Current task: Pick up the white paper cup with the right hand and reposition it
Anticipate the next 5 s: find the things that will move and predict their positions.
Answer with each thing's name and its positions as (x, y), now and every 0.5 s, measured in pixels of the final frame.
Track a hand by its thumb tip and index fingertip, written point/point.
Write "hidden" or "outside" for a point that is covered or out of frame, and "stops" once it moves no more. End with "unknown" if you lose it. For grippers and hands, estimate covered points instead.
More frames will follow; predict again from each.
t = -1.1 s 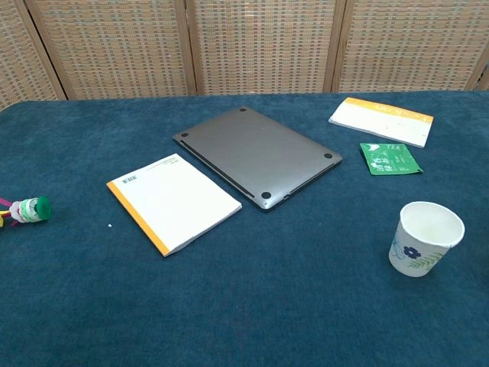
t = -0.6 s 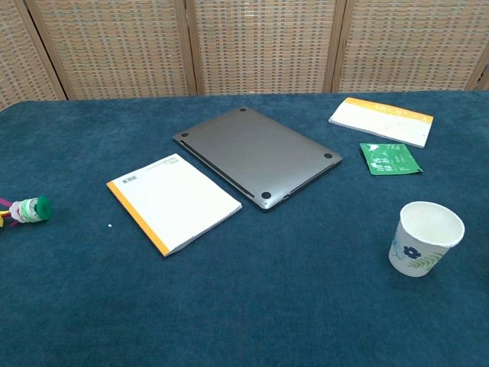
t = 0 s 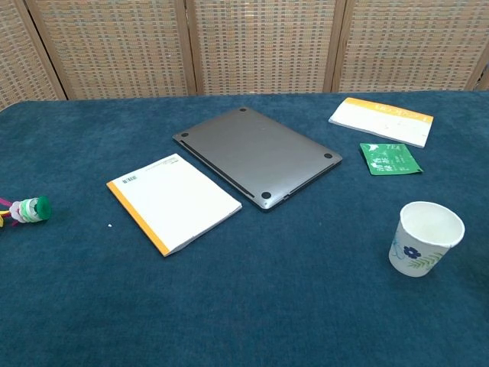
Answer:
white floral paper cup: (424, 238) (424, 238) (424, 238) (424, 238) (424, 238) (402, 234) (357, 185) (359, 191) (381, 194) (387, 193) (387, 195)
right robot hand: outside (487, 246)/(439, 159) (463, 257)/(411, 176) (442, 263)/(397, 197) (425, 258)/(396, 206) (404, 249)/(387, 208) (358, 195)/(356, 158) (361, 198)/(362, 166) (391, 207)/(385, 170) (391, 213)/(376, 162) (368, 216)/(353, 169)

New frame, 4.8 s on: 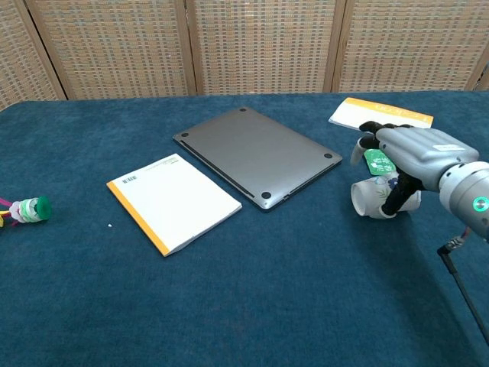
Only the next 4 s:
white floral paper cup: (387, 194) (387, 196) (390, 199) (365, 184) (366, 199) (361, 178) (380, 184) (390, 191) (394, 192)
right robot hand: (369, 215)/(353, 164) (367, 219)/(353, 177) (369, 221)/(361, 187) (340, 202)/(338, 164) (337, 201)/(342, 173) (336, 177)/(342, 151) (355, 181)/(363, 155) (384, 189)/(394, 162) (417, 183)/(416, 125)

